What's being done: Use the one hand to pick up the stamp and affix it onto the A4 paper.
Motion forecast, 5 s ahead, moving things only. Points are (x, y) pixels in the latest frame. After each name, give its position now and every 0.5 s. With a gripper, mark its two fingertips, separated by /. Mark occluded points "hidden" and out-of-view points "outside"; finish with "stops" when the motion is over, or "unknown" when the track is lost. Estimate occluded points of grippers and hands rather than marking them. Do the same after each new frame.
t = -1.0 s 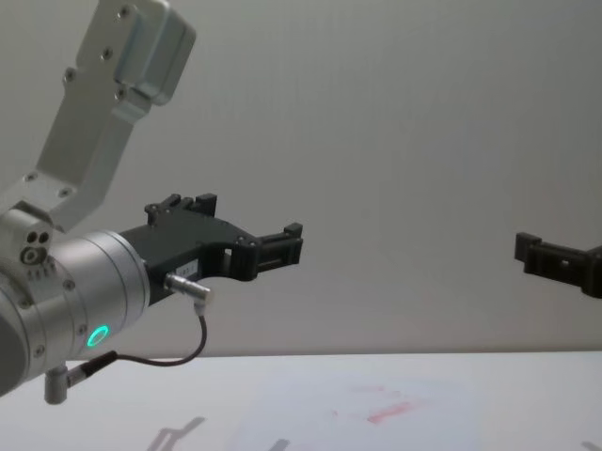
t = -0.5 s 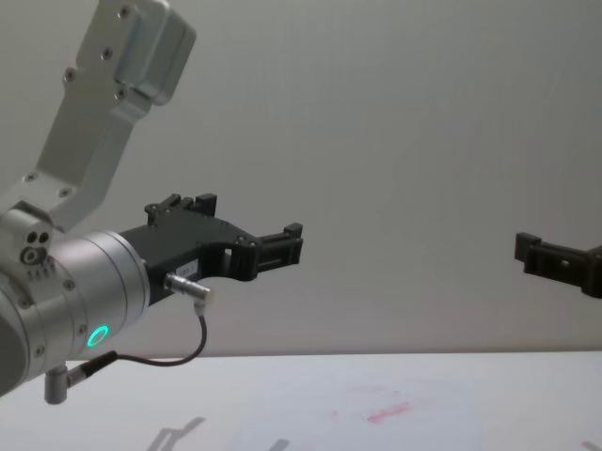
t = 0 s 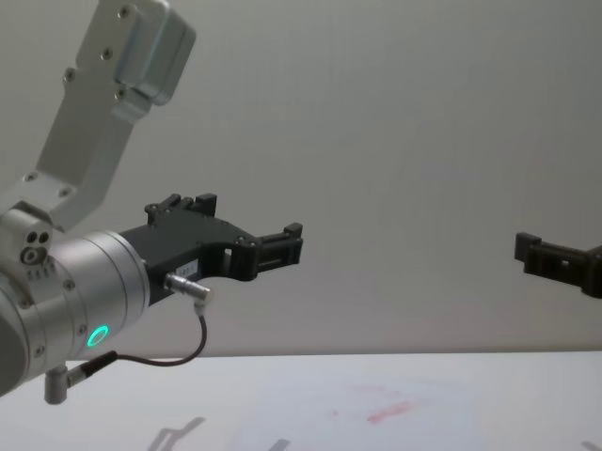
right gripper: (524, 246)/(600, 224) (528, 250)/(600, 227) (540, 259)/(600, 236) outside outside outside outside outside outside outside (425, 369)/(450, 360)

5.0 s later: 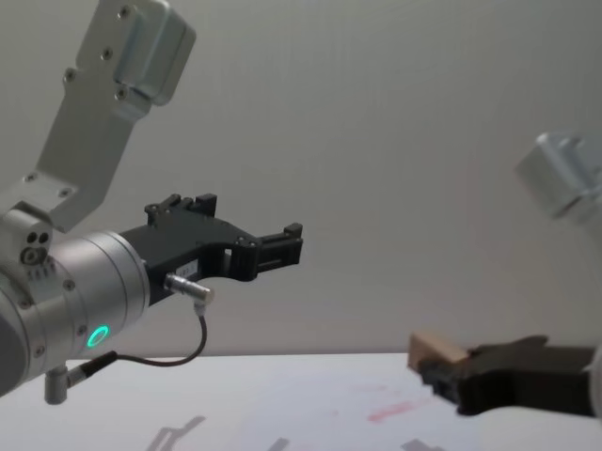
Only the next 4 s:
wooden block stamp: (438, 362) (408, 415) (401, 438) (402, 425) (426, 314) (527, 317) (584, 362) hidden hidden
white A4 paper with red marks: (362, 419) (362, 419) (365, 421) (373, 416) stops
right gripper: (425, 369)/(450, 360) (396, 425)/(420, 415) (389, 448)/(412, 438) (391, 435)/(415, 426) (416, 325)/(439, 318) (516, 324)/(540, 319) (577, 367)/(600, 361) outside outside

